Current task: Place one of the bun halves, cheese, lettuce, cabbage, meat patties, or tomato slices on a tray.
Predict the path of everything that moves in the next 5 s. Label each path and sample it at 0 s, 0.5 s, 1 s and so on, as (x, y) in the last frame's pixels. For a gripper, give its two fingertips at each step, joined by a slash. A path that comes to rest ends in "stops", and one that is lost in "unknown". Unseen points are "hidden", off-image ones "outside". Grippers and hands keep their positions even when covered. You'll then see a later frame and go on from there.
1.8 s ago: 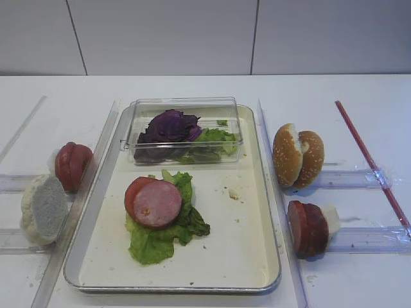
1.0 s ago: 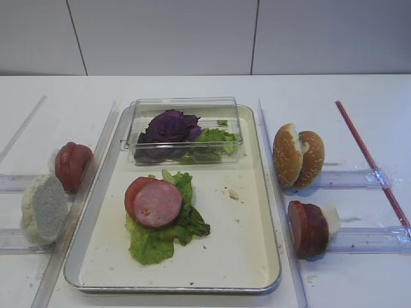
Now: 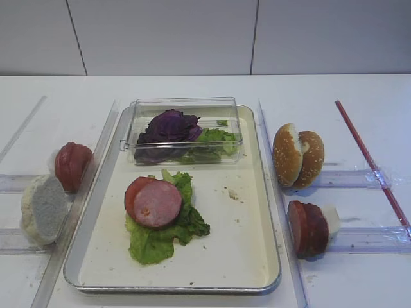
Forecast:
purple cabbage leaf: (171, 126) (171, 126) (171, 126) (171, 126) (172, 126) (173, 126) (174, 125) (174, 120) (175, 113) (161, 111) (145, 110)
robot's left gripper: outside outside outside (113, 74)/(145, 75) (147, 114)/(174, 116) (156, 131)/(178, 133) (166, 128)/(170, 128) (170, 113)/(173, 113) (172, 99)/(175, 99) (168, 76)/(171, 76) (159, 35)/(162, 35)

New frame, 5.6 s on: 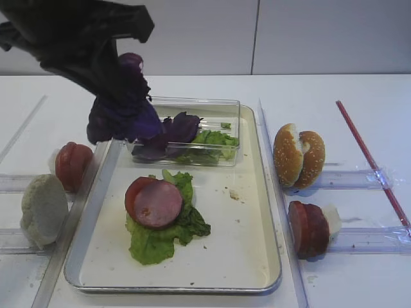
purple cabbage leaf: (125, 109) (137, 136) (150, 164) (163, 191) stops
robot's left gripper: (116, 95)/(120, 95) (110, 148)/(114, 148) (131, 182)/(135, 182) (155, 183)/(158, 183) (155, 191)/(159, 191) (140, 189)/(165, 192) (136, 172)/(162, 175) (124, 142)/(150, 147) (60, 109)/(87, 112) (1, 99)/(31, 100) outside

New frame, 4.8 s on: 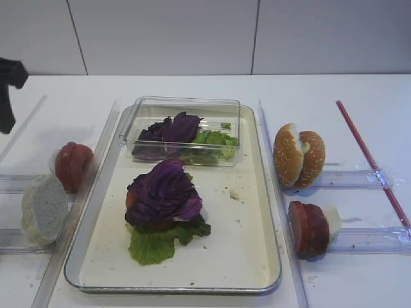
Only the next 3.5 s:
robot's left gripper: outside/(4, 122) outside outside outside outside stops

